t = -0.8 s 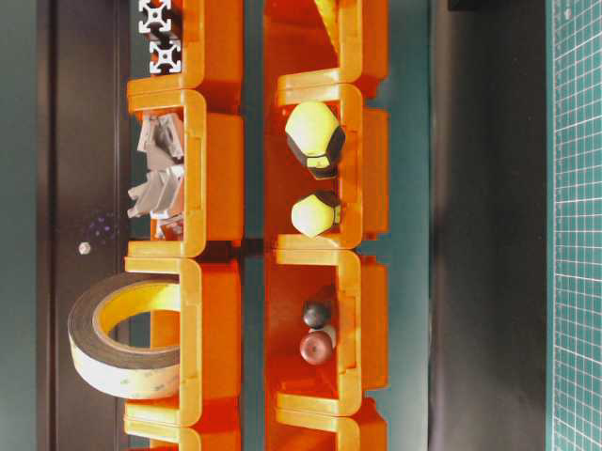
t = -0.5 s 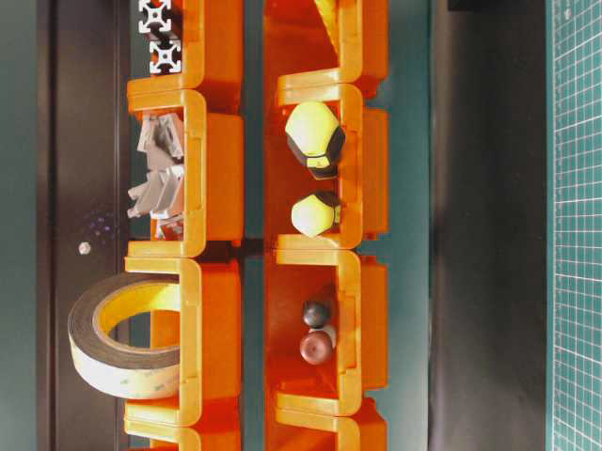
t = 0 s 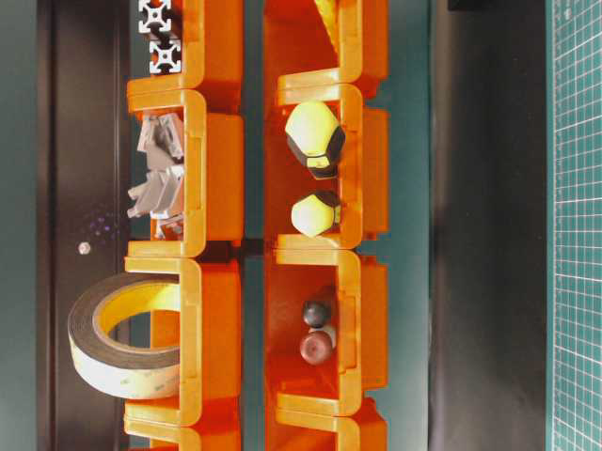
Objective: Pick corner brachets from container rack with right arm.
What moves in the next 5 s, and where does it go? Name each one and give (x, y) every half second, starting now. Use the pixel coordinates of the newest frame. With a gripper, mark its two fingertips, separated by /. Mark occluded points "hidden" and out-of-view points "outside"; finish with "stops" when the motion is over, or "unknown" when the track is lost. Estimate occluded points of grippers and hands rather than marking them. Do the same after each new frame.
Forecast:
silver corner bracket: (148, 195) (148, 195) (148, 195) (148, 196) (149, 196) (149, 196) (132, 199) (101, 203) hidden hidden (175, 62)
black two-finger gripper: outside outside outside (60, 135)/(65, 127) (95, 162)/(101, 152) (129, 189)/(137, 177) (124, 202)/(133, 188) (93, 205)/(102, 191) outside outside (169, 102)/(188, 62)

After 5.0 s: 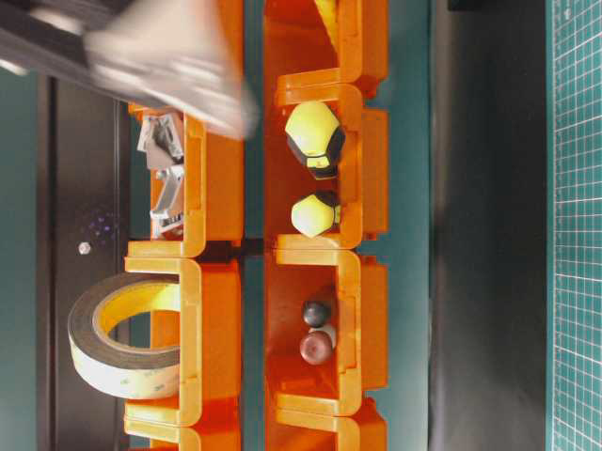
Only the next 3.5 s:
silver corner bracket: (175, 62) (536, 212) (585, 260) hidden hidden hidden hidden hidden
black two-finger gripper: (169, 102)/(188, 62) (531, 235)/(549, 198) (579, 274)/(600, 246) (569, 282)/(600, 231) (576, 257)/(600, 204) (417, 171)/(513, 120) outside outside

